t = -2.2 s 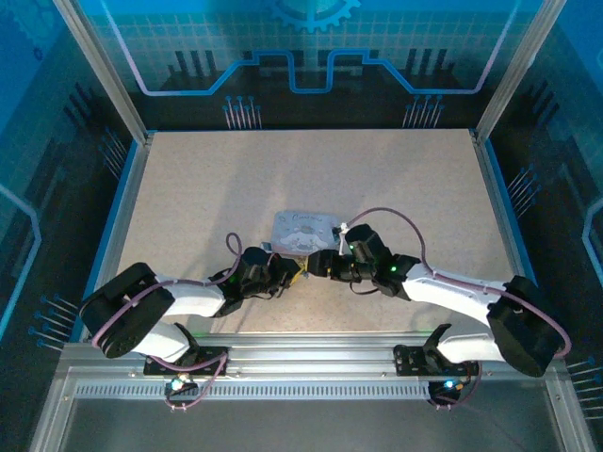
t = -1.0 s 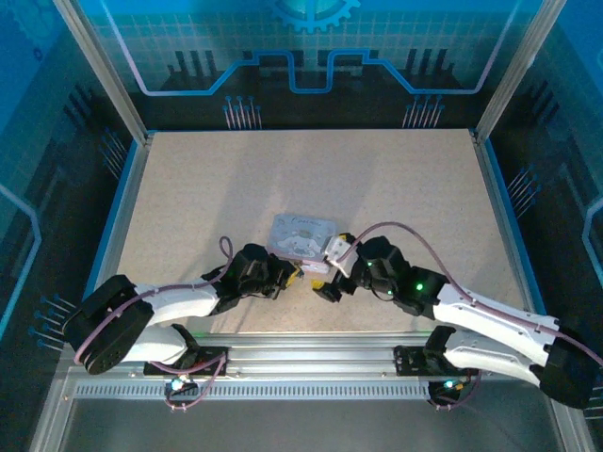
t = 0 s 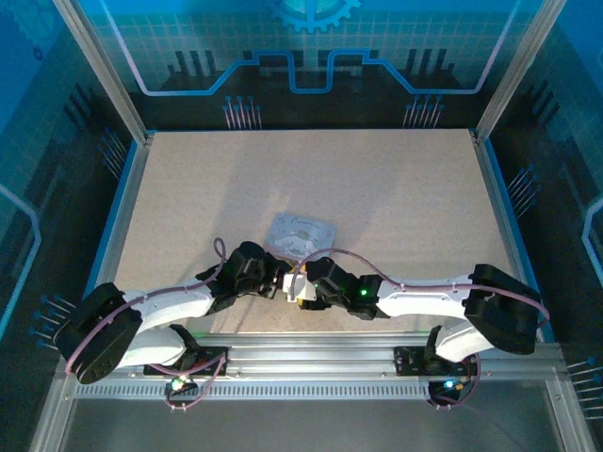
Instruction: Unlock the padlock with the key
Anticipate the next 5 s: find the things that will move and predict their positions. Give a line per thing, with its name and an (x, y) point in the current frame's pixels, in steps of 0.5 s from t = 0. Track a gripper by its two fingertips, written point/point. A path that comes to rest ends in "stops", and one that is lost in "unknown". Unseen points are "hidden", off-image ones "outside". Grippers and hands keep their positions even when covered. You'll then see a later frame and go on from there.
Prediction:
robot's left gripper: (292, 272)/(292, 270) (292, 272)/(292, 271) (291, 272)/(292, 271) (290, 271)/(291, 270) (290, 269)/(291, 268) (290, 269)/(290, 268) (289, 270)/(290, 268) (289, 271)/(291, 267) (290, 275)/(294, 265) (280, 275)/(287, 258) (276, 273)/(284, 257)
robot's right gripper: (301, 293)/(304, 269) (298, 284)/(301, 270) (298, 278)/(299, 272) (298, 274)/(298, 273) (298, 272)/(298, 271) (296, 272)/(297, 272) (296, 274)/(297, 273) (296, 275)/(297, 274) (297, 275)/(297, 275) (303, 278)/(303, 278) (305, 278)/(307, 278)

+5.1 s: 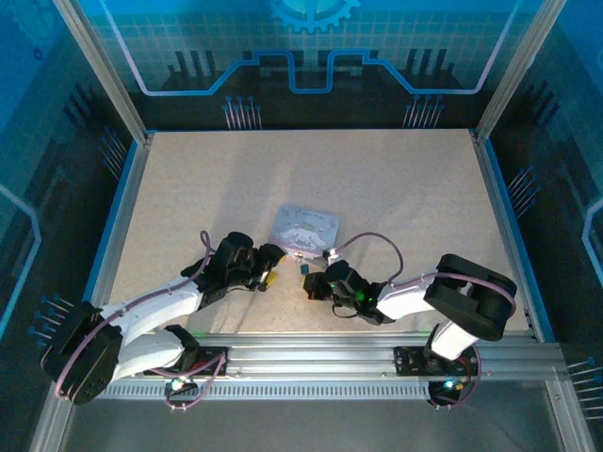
robot's left gripper: (276, 273)/(284, 257) (269, 269)/(277, 253) (259, 266)/(271, 245) (261, 235)/(279, 218) (264, 235)/(282, 224) (265, 245)/(282, 236) (266, 256)/(283, 247) stops
robot's right gripper: (305, 278)/(306, 279) (307, 280)/(311, 280) (309, 274)/(317, 274) (304, 264)/(320, 262) (303, 260)/(319, 259) (304, 252)/(320, 251) (305, 247)/(320, 245) (309, 255)/(320, 252) (302, 256)/(311, 254) (299, 256)/(305, 255) (303, 257)/(305, 256)

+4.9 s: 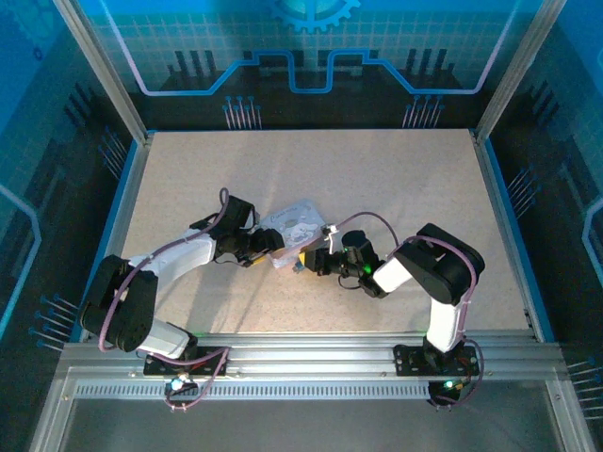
small blue padlock with key: (301, 263) (301, 264) (304, 263) (308, 252) (318, 252) (334, 262) (346, 281) (351, 297) stops
robot's left gripper: (265, 257)/(281, 248) (265, 257)/(281, 248) (264, 258)/(281, 249) (263, 259)/(280, 250) (260, 258)/(279, 248) (250, 240)/(272, 227) (232, 231)/(258, 215) (229, 233)/(255, 217) stops
robot's right gripper: (302, 256)/(305, 256) (304, 256)/(305, 256) (307, 256)/(307, 255) (312, 247)/(313, 247) (320, 243)/(321, 243) (338, 256)/(339, 256) (352, 277)/(353, 277) (352, 290)/(353, 290) (346, 290)/(348, 290) (347, 288)/(351, 288) (352, 279)/(359, 279)

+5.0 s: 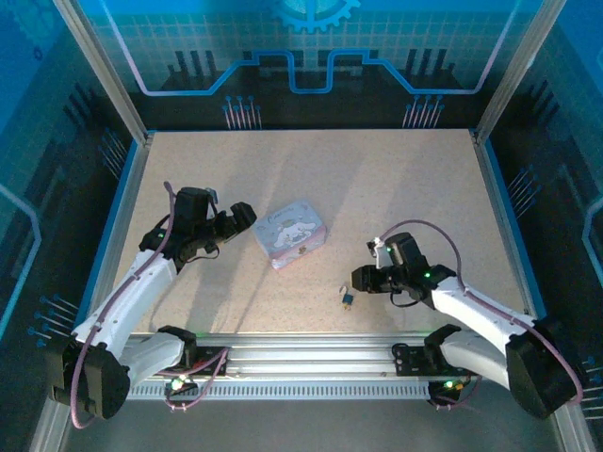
robot's left gripper: (226, 234)/(251, 216) (213, 226)/(241, 210) (183, 210)/(213, 193) (173, 214)/(206, 201) (175, 216)/(208, 204) (175, 216)/(208, 206) (176, 215)/(209, 206) (185, 215)/(218, 210) (193, 211)/(225, 209) stops
robot's right gripper: (351, 279)/(359, 279) (361, 246)/(375, 247) (381, 219)/(409, 223) (392, 214)/(422, 216) (393, 212)/(424, 212) (390, 213)/(421, 210) (388, 211)/(419, 206) stops

